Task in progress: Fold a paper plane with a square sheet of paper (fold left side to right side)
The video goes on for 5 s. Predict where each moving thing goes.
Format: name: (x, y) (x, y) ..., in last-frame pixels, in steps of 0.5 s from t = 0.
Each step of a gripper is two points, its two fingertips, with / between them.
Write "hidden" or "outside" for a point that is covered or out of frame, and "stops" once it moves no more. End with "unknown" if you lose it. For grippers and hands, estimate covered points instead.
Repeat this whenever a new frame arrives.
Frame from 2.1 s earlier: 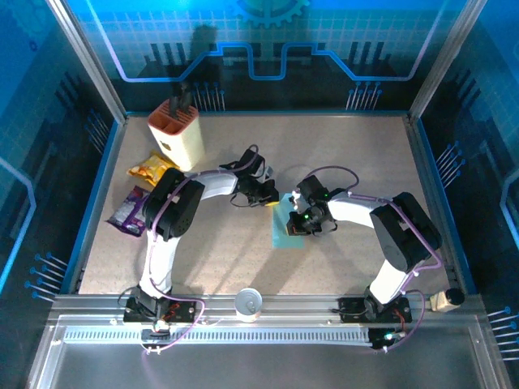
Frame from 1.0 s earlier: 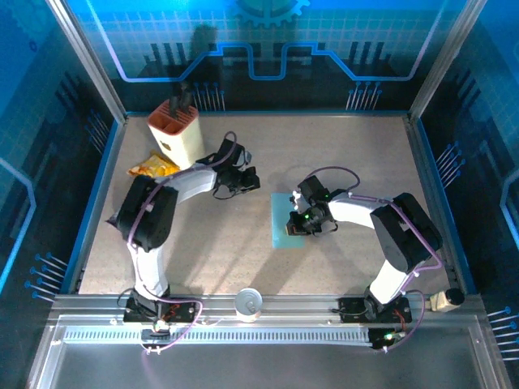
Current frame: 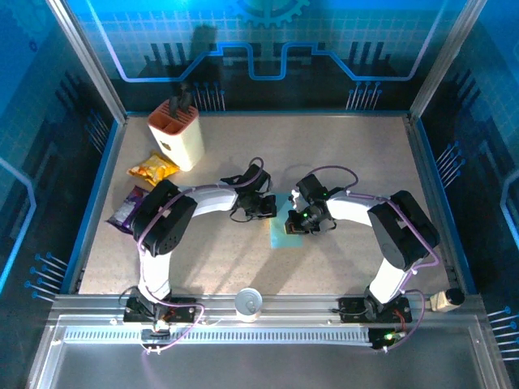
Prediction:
robot's right gripper: (288, 233)/(288, 233) (285, 230)/(292, 231) (295, 236)/(306, 238) (295, 243)/(304, 244) stops

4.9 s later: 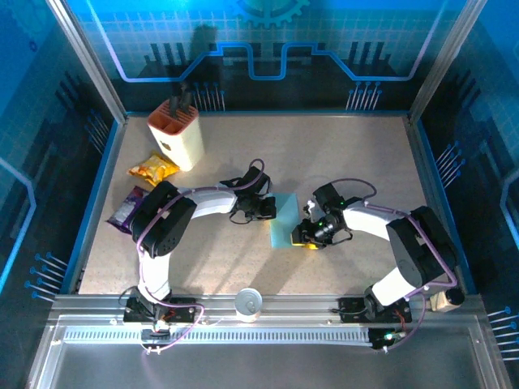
robot's left gripper: (273, 217)/(273, 217) (273, 217)/(273, 217) (272, 217)/(273, 217) (272, 218)/(273, 218) (272, 218)/(273, 217) (268, 213)/(274, 214) (273, 227)/(287, 235) (290, 240)/(304, 252) (293, 239)/(301, 246) (296, 240)/(296, 240) (290, 236)/(290, 237)
robot's right gripper: (294, 244)/(303, 247) (294, 243)/(303, 246) (293, 238)/(301, 242) (291, 228)/(298, 232) (291, 218)/(296, 221) (295, 222)/(295, 223) (295, 218)/(296, 218) (295, 217)/(295, 217) (295, 217)/(295, 217) (295, 217)/(295, 217) (293, 206)/(301, 211)

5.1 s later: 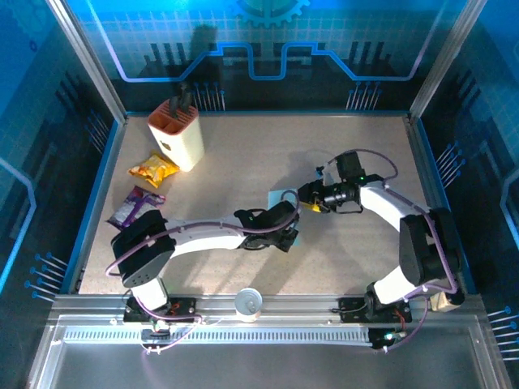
robot's left gripper: (289, 236)/(289, 236) (287, 231)/(288, 231) (289, 230)/(290, 230) (289, 230)/(289, 230) (282, 228)/(283, 228) (270, 228)/(271, 228) (268, 226)/(268, 226) (265, 226)/(265, 226) stops
robot's right gripper: (296, 201)/(304, 206) (306, 231)/(307, 231) (297, 240)/(297, 240) (295, 239)/(295, 239) (296, 242)/(297, 242) stops

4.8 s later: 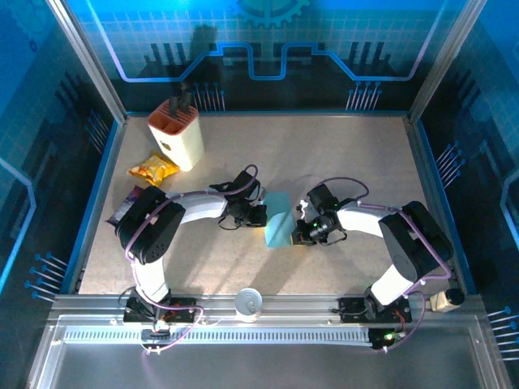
robot's left gripper: (263, 224)/(264, 224) (264, 224)/(264, 224) (264, 224)/(265, 224) (264, 224)/(265, 224) (264, 223)/(265, 223) (265, 223)/(265, 223) (263, 213)/(268, 213) (265, 233)/(266, 233) (275, 244)/(275, 244) stops
robot's right gripper: (293, 244)/(294, 244) (293, 240)/(293, 240) (276, 226)/(277, 226) (275, 228)/(275, 228) (276, 229)/(276, 229) stops

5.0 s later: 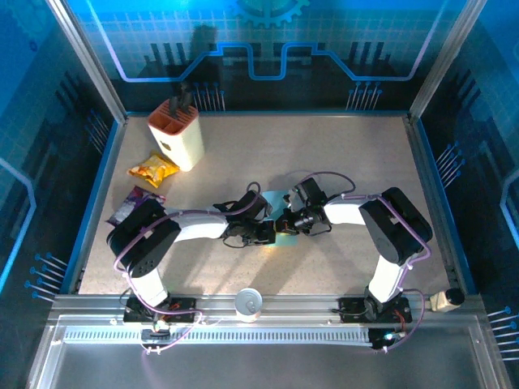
robot's left gripper: (273, 241)/(274, 241) (272, 242)/(272, 242) (271, 243)/(271, 243) (263, 248)/(264, 248) (266, 241)/(266, 241) (269, 242)/(270, 242) stops

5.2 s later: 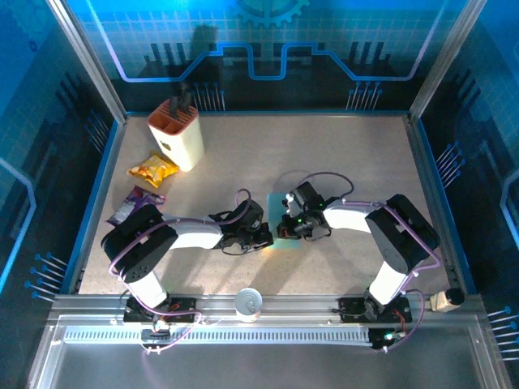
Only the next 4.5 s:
robot's right gripper: (279, 236)/(280, 236) (284, 229)/(284, 229) (293, 218)/(293, 218) (300, 210)/(300, 210) (279, 232)/(280, 232) (278, 233)/(278, 233) (283, 227)/(283, 227) (289, 222)/(289, 222) (296, 208)/(296, 209) (285, 226)/(286, 226)

